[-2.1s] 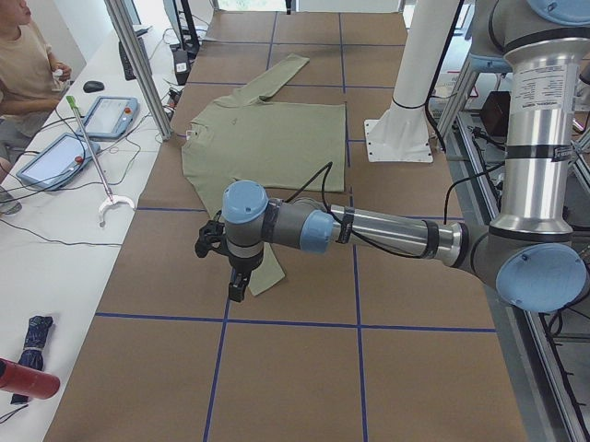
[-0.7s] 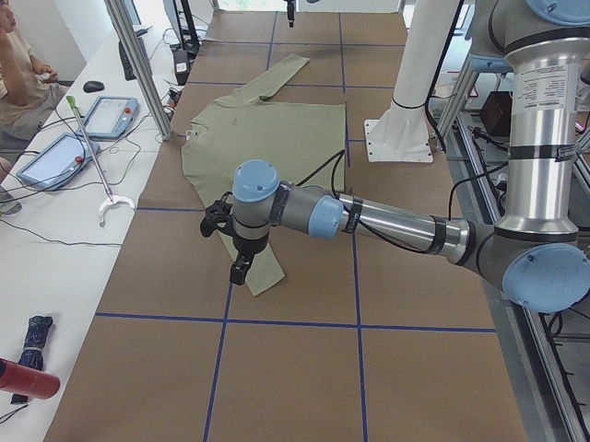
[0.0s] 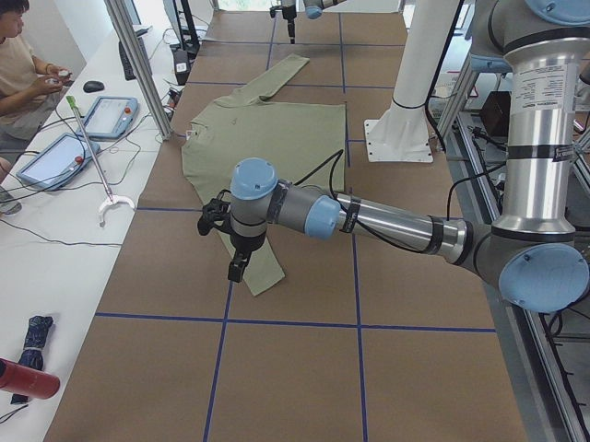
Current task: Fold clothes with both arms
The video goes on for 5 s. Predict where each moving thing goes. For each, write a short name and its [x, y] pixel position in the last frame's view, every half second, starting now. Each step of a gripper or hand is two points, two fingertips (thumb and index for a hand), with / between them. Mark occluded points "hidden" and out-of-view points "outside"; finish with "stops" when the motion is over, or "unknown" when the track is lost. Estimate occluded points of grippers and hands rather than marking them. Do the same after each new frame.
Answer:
hand on the left: [58, 79]/[64, 82] [61, 79]/[67, 82] [63, 84]/[69, 86] outside outside outside outside outside outside outside [60, 92]/[65, 92]
hand on the right: [63, 73]/[69, 77] [63, 73]/[69, 78] [64, 77]/[70, 81] [64, 83]/[70, 86] [64, 86]/[69, 89] [64, 89]/[67, 93] [64, 91]/[66, 94] [65, 89]/[68, 92] [68, 86]/[73, 86] [67, 83]/[73, 84] [64, 81]/[72, 84]
robot's right gripper: [296, 45]/[296, 40] [292, 53]/[294, 47] [292, 56]/[295, 51] [293, 57]/[296, 53] [294, 58]/[296, 55] [295, 56]/[295, 56] [288, 55]/[288, 55] [264, 81]/[264, 81] [238, 102]/[238, 102] [240, 135]/[240, 135] [244, 147]/[245, 147]

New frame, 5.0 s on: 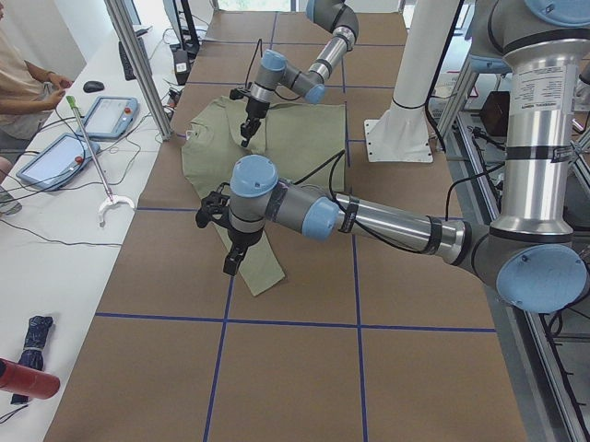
hand on the left: [60, 92]/[65, 91] [58, 95]/[64, 95] [56, 97]/[63, 98] outside outside outside outside outside outside outside [45, 80]/[50, 79]
robot's left gripper: [233, 271]/[248, 243] [233, 269]/[248, 242] [240, 269]/[253, 242] [242, 291]/[252, 265] [242, 307]/[248, 282] [253, 299]/[257, 278] [254, 297]/[258, 279] [256, 296]/[259, 284] [258, 290]/[258, 289] [259, 257]/[259, 256] [248, 170]/[248, 170]
robot's right gripper: [244, 146]/[245, 146] [243, 152]/[243, 152] [239, 155]/[247, 151] [244, 137]/[255, 133] [256, 105]/[264, 103] [262, 88]/[269, 86] [262, 87]/[269, 86] [263, 88]/[270, 86] [263, 87]/[270, 86] [264, 84]/[271, 82] [260, 71]/[266, 69]

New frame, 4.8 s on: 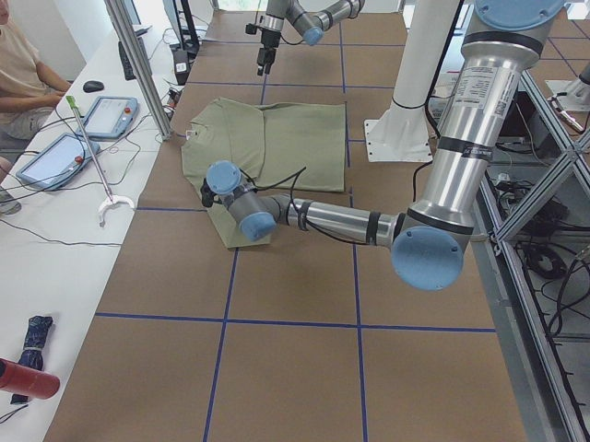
hand on the left: [57, 97]/[63, 99] [25, 51]/[29, 46] [23, 45]/[27, 39] [40, 62]/[45, 58] [57, 79]/[63, 78] [60, 86]/[66, 86] [53, 86]/[59, 88] [48, 87]/[55, 89] stops
hand on the right: [68, 88]/[73, 90] [68, 88]/[72, 90] [67, 86]/[72, 88] [67, 82]/[72, 85] [67, 79]/[73, 82] [61, 69]/[64, 74] [51, 56]/[50, 62] [41, 43]/[36, 47] [30, 31]/[24, 29] stops
robot's left gripper: [251, 206]/[251, 205] [248, 121]/[248, 120] [243, 81]/[243, 80] [246, 86]/[246, 85] [253, 90]/[253, 77] [272, 107]/[272, 92] [284, 131]/[286, 117] [289, 147]/[290, 131] stops
robot's right gripper: [262, 77]/[268, 75] [261, 60]/[266, 58] [262, 50]/[267, 48] [263, 48]/[268, 45] [265, 50]/[270, 47] [281, 78]/[288, 75] [313, 98]/[320, 93] [338, 106]/[345, 101] [341, 109]/[348, 104] [341, 110]/[346, 107] [344, 109]/[344, 109]

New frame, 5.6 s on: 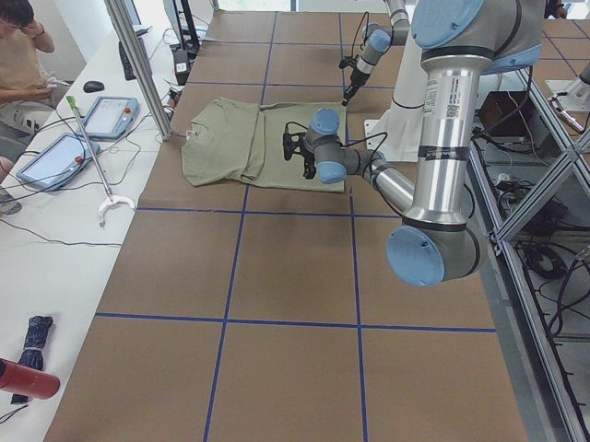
olive green long-sleeve shirt: [264, 145] [264, 145] [264, 145] [264, 145] [265, 144] [268, 143] [272, 142] [274, 142] [268, 142] [258, 143] [248, 144]
hand on the left: [47, 88]/[53, 91] [47, 88]/[53, 91] [45, 82]/[51, 84] [42, 75]/[48, 77] [41, 71]/[47, 73] stops
hand on the right: [28, 29]/[20, 27] [28, 29]/[20, 27] [35, 42]/[32, 42] [43, 55]/[44, 60] [48, 63]/[52, 70] stops
robot's left gripper: [305, 175]/[303, 153] [329, 185]/[324, 167] [337, 191]/[333, 175] [340, 193]/[336, 179] [343, 194]/[340, 182] [342, 187]/[342, 186] [360, 171]/[359, 170] [370, 158]/[370, 158] [325, 151]/[325, 150] [273, 153]/[272, 152] [240, 161]/[240, 161]
robot's right gripper: [345, 106]/[345, 106] [346, 105]/[346, 105] [346, 105]/[346, 105] [346, 106]/[346, 105] [346, 106]/[346, 106] [346, 106]/[346, 105] [348, 101]/[348, 101] [351, 91]/[351, 90] [321, 87]/[321, 87] [274, 80]/[274, 80] [244, 84]/[244, 83]

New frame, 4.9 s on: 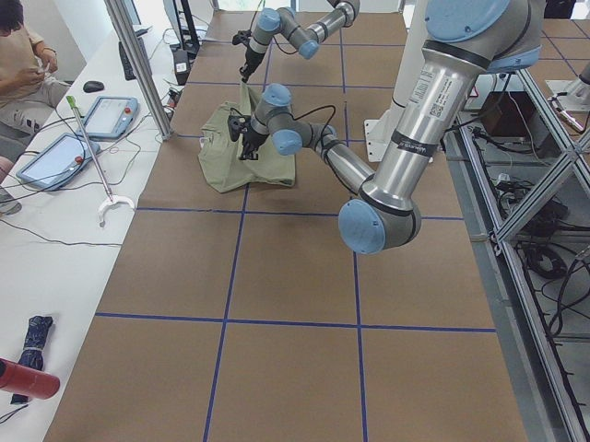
hand on the right: [47, 64]/[51, 71] [48, 64]/[52, 71] [46, 64]/[50, 71] [46, 64]/[50, 71] [46, 64]/[50, 71] [47, 65]/[50, 72] [37, 49]/[38, 52] [27, 34]/[26, 32] [17, 18]/[15, 12] stops
robot's left gripper: [243, 160]/[243, 159] [221, 174]/[221, 174] [217, 177]/[217, 176] [216, 178]/[216, 175] [218, 177]/[218, 168] [232, 164]/[231, 155] [238, 161]/[238, 152] stops
robot's right gripper: [246, 82]/[246, 82] [232, 92]/[233, 92] [231, 97]/[231, 96] [231, 98]/[232, 97] [232, 93]/[239, 89] [255, 87]/[262, 83] [275, 99]/[283, 96] [281, 102]/[289, 99] [282, 103]/[289, 100] [280, 102]/[286, 99] [277, 101]/[284, 99]

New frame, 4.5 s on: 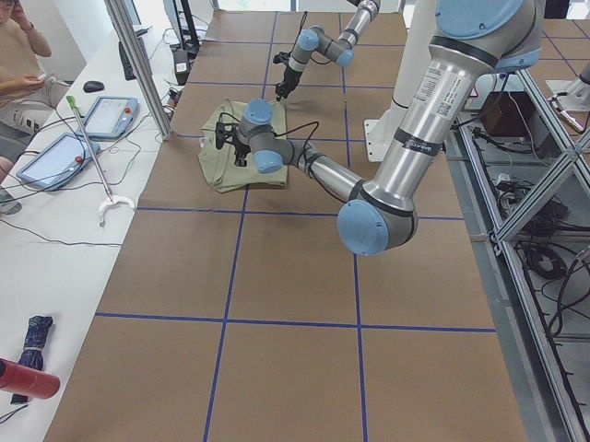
olive green long-sleeve shirt: [244, 146] [244, 146] [245, 145] [255, 143] [269, 140] [295, 130] stops
robot's left gripper: [237, 164]/[237, 155] [237, 164]/[237, 155] [237, 164]/[237, 154] [238, 162]/[238, 153] [254, 145]/[255, 131] [278, 134]/[280, 111] [298, 143]/[295, 123] [300, 160]/[295, 144] [297, 173]/[293, 160] [297, 177]/[293, 167] [296, 176]/[295, 174]
robot's right gripper: [279, 101]/[286, 99] [277, 101]/[284, 99] [278, 102]/[283, 100] [284, 97]/[284, 97] [327, 93]/[327, 92] [358, 91]/[360, 89] [348, 89]/[357, 79] [306, 75]/[318, 68] [296, 79]/[307, 72] stops

